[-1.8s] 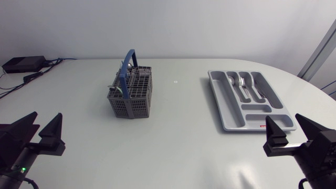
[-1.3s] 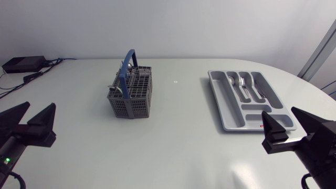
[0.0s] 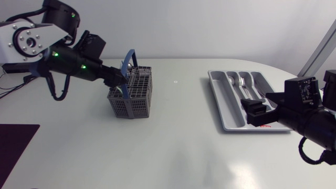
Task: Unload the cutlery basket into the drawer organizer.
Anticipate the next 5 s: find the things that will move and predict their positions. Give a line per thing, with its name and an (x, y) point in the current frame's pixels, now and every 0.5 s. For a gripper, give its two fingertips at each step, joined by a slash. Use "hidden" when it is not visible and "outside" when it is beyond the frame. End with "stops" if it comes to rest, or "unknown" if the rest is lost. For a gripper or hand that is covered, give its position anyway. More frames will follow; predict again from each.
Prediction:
gray cutlery basket with blue handle: (132, 91) (132, 91) (130, 98) (124, 115) (125, 122) (125, 122) (125, 122) (125, 122) (126, 122) (130, 124) (136, 128)
white plastic spoon: (129, 72) hidden (132, 78) (131, 91) (132, 96) (132, 97) (132, 97) (132, 97) (132, 97) (141, 100) (158, 106)
metal spoon: (116, 94) (116, 94) (110, 97) hidden hidden hidden hidden hidden hidden hidden (116, 117)
robot's left gripper: (113, 81)/(129, 87) (122, 79)/(132, 82) (121, 83)/(126, 84) (101, 110)/(107, 112) (90, 117)/(105, 126) (77, 119)/(97, 131) (82, 121)/(101, 134) (87, 119)/(106, 131) (89, 117)/(107, 129) (85, 117)/(104, 128) (88, 116)/(106, 127)
robot's right gripper: (239, 102)/(266, 96) (238, 103)/(264, 97) (237, 103)/(262, 97) (236, 102)/(262, 96) (227, 106)/(251, 98) (187, 103)/(205, 88) (154, 94)/(166, 76) (141, 87)/(152, 74) (136, 87)/(140, 82) (149, 93)/(151, 91) (166, 104)/(168, 101)

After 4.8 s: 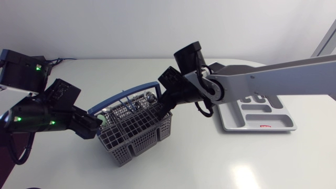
gray cutlery basket with blue handle: (133, 126) (136, 129) (136, 130) (140, 129) (146, 127) (150, 125) (150, 125) (148, 128) (153, 125) (155, 124) (164, 119)
white plastic spoon: (150, 103) (160, 109) (161, 112) (166, 114) (175, 116) (178, 119) (178, 119) hidden (172, 138) (171, 142) (184, 132)
metal spoon: (111, 118) (116, 117) (117, 117) (124, 114) (135, 107) (142, 104) (142, 104) hidden (164, 104) (174, 107) (175, 100)
robot's left gripper: (86, 116)/(104, 128) (85, 116)/(103, 129) (64, 123)/(84, 136) (89, 126)/(105, 138) (102, 115)/(117, 126) (95, 102)/(110, 112) (101, 131)/(113, 149) (106, 121)/(119, 135) (119, 102)/(131, 114) (119, 97)/(132, 109) (101, 113)/(114, 133)
robot's right gripper: (160, 101)/(161, 99) (169, 112)/(182, 97) (183, 118)/(189, 112) (176, 127)/(178, 125) (182, 133)/(184, 131) (195, 118)/(197, 116) (187, 104)/(188, 103) (180, 116)/(181, 114) (179, 132)/(180, 130) (181, 133)/(183, 131) (187, 115)/(189, 114)

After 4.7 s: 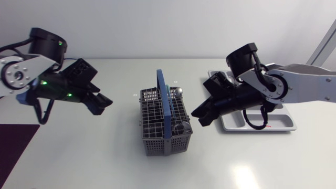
gray cutlery basket with blue handle: (164, 119) (164, 119) (164, 119) (156, 122) (154, 122) (154, 122) (154, 122) (155, 121) (155, 120) (156, 118) (156, 116)
white plastic spoon: (184, 132) (184, 132) (184, 132) (173, 138) (170, 140) (170, 140) (160, 137) (146, 134) (132, 130) (129, 127) (129, 124)
metal spoon: (175, 100) (175, 100) (175, 100) (173, 104) (173, 105) (173, 105) (161, 109) (147, 115) (132, 121) (129, 120) (130, 118)
robot's left gripper: (100, 95)/(115, 110) (111, 126)/(120, 149) (123, 136)/(131, 163) (124, 143)/(131, 169) (124, 154)/(129, 178) (134, 163)/(135, 169) (126, 145)/(128, 148) (118, 130)/(120, 132) (123, 119)/(125, 122) (122, 116)/(124, 119) (125, 111)/(127, 114)
robot's right gripper: (191, 116)/(193, 114) (185, 121)/(187, 119) (196, 125)/(198, 124) (177, 149)/(178, 146) (195, 106)/(197, 105) (181, 92)/(182, 92) (175, 99)/(177, 98) (184, 118)/(185, 118) (189, 124)/(190, 123) stops

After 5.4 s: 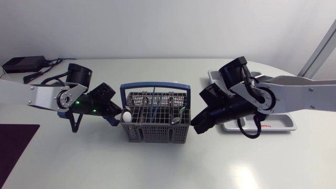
white plastic spoon: (129, 122) (128, 124) (128, 124) (128, 124) (128, 124) (128, 123) (124, 116) (125, 111) (145, 113) (170, 123) (187, 132)
robot's left gripper: (121, 113)/(125, 117) (113, 114)/(119, 121) (105, 113)/(115, 127) (119, 116)/(127, 125) (123, 119)/(128, 124) (127, 124)/(129, 126) (124, 117)/(125, 119) (115, 109)/(117, 111) (150, 124)/(150, 126) (178, 135)/(178, 138) (184, 133)/(184, 136)
robot's right gripper: (188, 125)/(190, 124) (190, 124)/(197, 118) (196, 125)/(211, 112) (200, 127)/(215, 112) (201, 130)/(217, 114) (203, 131)/(219, 115) (205, 132)/(220, 115) (208, 134)/(223, 111) (200, 147)/(209, 113) (191, 155)/(194, 126) (187, 146)/(188, 132)

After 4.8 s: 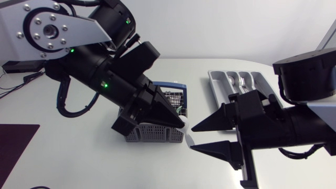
white plastic spoon: (185, 130) (187, 134) (187, 136) (208, 132) (245, 123) (265, 117) (268, 117) (264, 123) (262, 125) stops
robot's left gripper: (182, 132)/(182, 135) (184, 134)/(184, 136) (183, 132)/(183, 137) (154, 85)/(160, 100) (123, 109)/(126, 136) (120, 106)/(121, 134) (118, 105)/(118, 133) (116, 106)/(114, 134) (119, 106)/(115, 134) (123, 110)/(118, 127) (126, 108)/(121, 119)
robot's right gripper: (189, 150)/(191, 131) (185, 142)/(186, 136) (184, 141)/(184, 140) (203, 138)/(203, 138) (250, 129)/(250, 129) (268, 114)/(268, 114) (270, 117)/(270, 117) (264, 122)/(263, 117) (268, 120)/(269, 98) (258, 135)/(262, 108) (253, 149)/(257, 118)

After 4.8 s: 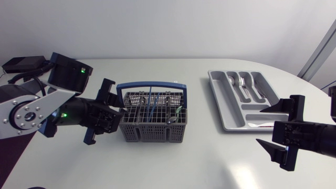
metal spoon: (128, 117) (128, 117) (128, 116) (124, 111) (119, 105) (118, 103) (118, 102) (137, 102) (157, 103) (176, 103) (182, 104)
robot's left gripper: (125, 111)/(120, 123) (126, 109)/(123, 116) (126, 110)/(125, 111) (122, 99)/(121, 101) (114, 98)/(113, 100) (113, 96)/(113, 98) (113, 95)/(112, 97) (105, 98)/(105, 100) (127, 89)/(128, 92) (157, 96)/(159, 97) (164, 98)/(166, 100)
robot's right gripper: (255, 142)/(260, 113) (250, 156)/(255, 124) (248, 165)/(253, 132) (247, 172)/(252, 138) (239, 176)/(245, 140) (211, 169)/(219, 133) (187, 160)/(196, 129) (179, 157)/(189, 126) (184, 141)/(198, 108) (185, 126)/(202, 97) (180, 115)/(189, 100)

